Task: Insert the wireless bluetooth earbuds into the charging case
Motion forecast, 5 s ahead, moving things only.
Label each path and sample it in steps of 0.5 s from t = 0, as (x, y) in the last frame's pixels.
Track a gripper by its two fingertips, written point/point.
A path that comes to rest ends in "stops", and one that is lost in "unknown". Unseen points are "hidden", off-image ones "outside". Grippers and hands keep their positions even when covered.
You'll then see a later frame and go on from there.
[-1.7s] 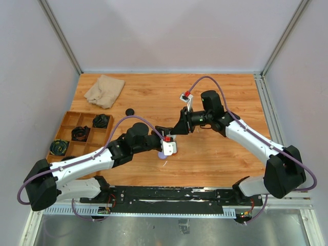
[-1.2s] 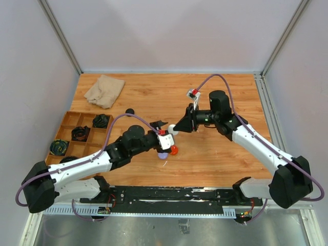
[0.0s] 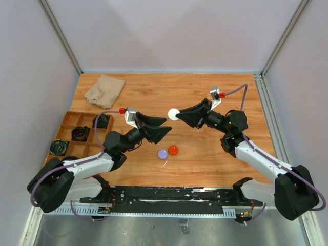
white charging case: (174, 114) (171, 114) (169, 117) (168, 118) (168, 122) (169, 128) (170, 132) (171, 135) (172, 139) stops
robot's left gripper: (166, 119)/(171, 126) (169, 119)/(170, 124) (169, 118)/(170, 122) (169, 119)/(169, 121) (168, 119)/(169, 121) (168, 127)/(169, 130) (169, 134)/(170, 138) (170, 136)/(171, 140) (170, 140)/(171, 144) stops
robot's right gripper: (177, 114)/(178, 111) (174, 114)/(175, 111) (171, 117)/(171, 115) (171, 117)/(171, 115) (172, 122)/(173, 114) (176, 127)/(182, 113) (173, 136)/(180, 119) (173, 137)/(181, 119) (174, 131)/(184, 114) (173, 135)/(182, 117) (173, 137)/(181, 119)

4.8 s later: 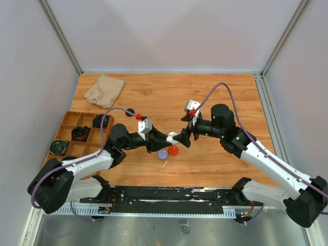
white charging case: (172, 138) (171, 139) (166, 141) (164, 138) (162, 136) (162, 137) (162, 137) (162, 137) (162, 137) (161, 136) (159, 135)
white earbud: hidden hidden hidden (213, 121) (213, 121) (213, 121) (212, 121) (210, 122) (208, 123) (196, 122) hidden
robot's left gripper: (171, 139)/(172, 143) (170, 141)/(170, 146) (165, 143)/(167, 147) (162, 139)/(164, 143) (161, 138)/(163, 142) (161, 139)/(162, 142) (161, 139)/(162, 142) (161, 139)/(162, 143) (161, 139)/(162, 143) (160, 138)/(162, 141) (156, 136)/(159, 139)
robot's right gripper: (173, 137)/(181, 120) (173, 136)/(181, 118) (176, 126)/(187, 111) (191, 122)/(206, 115) (209, 119)/(221, 118) (211, 119)/(219, 119) (210, 119)/(215, 119) (209, 120)/(213, 120) (208, 121)/(210, 121) (197, 118)/(199, 117) (182, 117)/(184, 116)

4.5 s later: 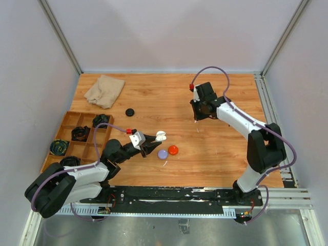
robot's right gripper: (195, 118)/(198, 117) (181, 118)/(183, 116) (165, 126)/(167, 123) (156, 133)/(157, 131) (154, 134)/(155, 131) (154, 136)/(155, 133) (153, 138)/(158, 130) (163, 126)/(171, 115) (195, 112)/(206, 106) (218, 110)/(227, 108) (218, 114)/(225, 113)

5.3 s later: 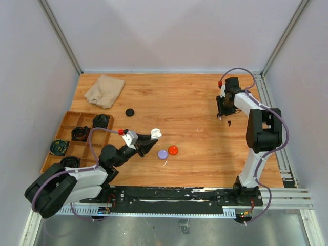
robot's right gripper: (220, 116)/(225, 115) (221, 117)/(224, 116) (221, 115)/(224, 115) (220, 119)/(223, 119) (198, 118)/(201, 118) (179, 121)/(181, 120) (163, 128)/(165, 126) (156, 128)/(159, 126) (155, 127)/(157, 125) (154, 129)/(156, 127) (154, 131)/(158, 127)

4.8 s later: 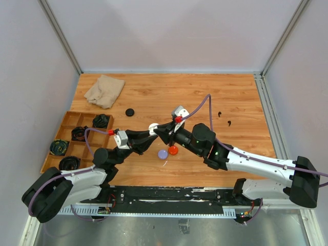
white charging case: (154, 129) (156, 130) (159, 133) (163, 135) (165, 136) (164, 136) (163, 141) (165, 143) stops
robot's left gripper: (155, 131)/(157, 134) (156, 132)/(158, 136) (162, 137)/(163, 141) (164, 138)/(165, 142) (165, 135)/(166, 138) (158, 141)/(161, 142) (161, 143)/(164, 143) (162, 146)/(167, 146) (147, 135)/(163, 136) (124, 118)/(141, 115) (122, 114)/(136, 111)
robot's right gripper: (153, 130)/(156, 127) (159, 132)/(168, 121) (166, 142)/(173, 123) (164, 152)/(165, 133) (166, 150)/(168, 130) (174, 138)/(184, 121) (178, 136)/(191, 121) (179, 136)/(192, 121) (181, 135)/(195, 120) stops

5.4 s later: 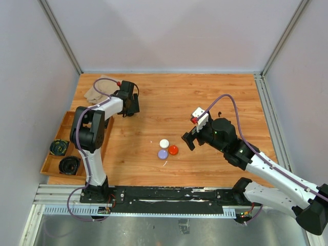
black charging case: (130, 112) (130, 112) (130, 116) hidden hidden (164, 132) (167, 133) (168, 132) (170, 131) (173, 131) (174, 135)
robot's left gripper: (123, 113)/(135, 111) (125, 113)/(134, 112) (130, 119)/(139, 118) (143, 123)/(152, 124) (153, 127)/(162, 131) (161, 129)/(169, 135) (165, 128)/(172, 136) (166, 129)/(173, 137) (164, 127)/(174, 138) (162, 126)/(169, 139) (169, 134)/(172, 146)
robot's right gripper: (182, 136)/(196, 121) (182, 137)/(195, 122) (180, 138)/(193, 124) (177, 134)/(192, 121) (178, 128)/(192, 119) (174, 129)/(183, 123) (169, 131)/(175, 127) (169, 133)/(171, 131) (171, 130)/(172, 128) (174, 131)/(176, 129) (175, 136)/(176, 133)

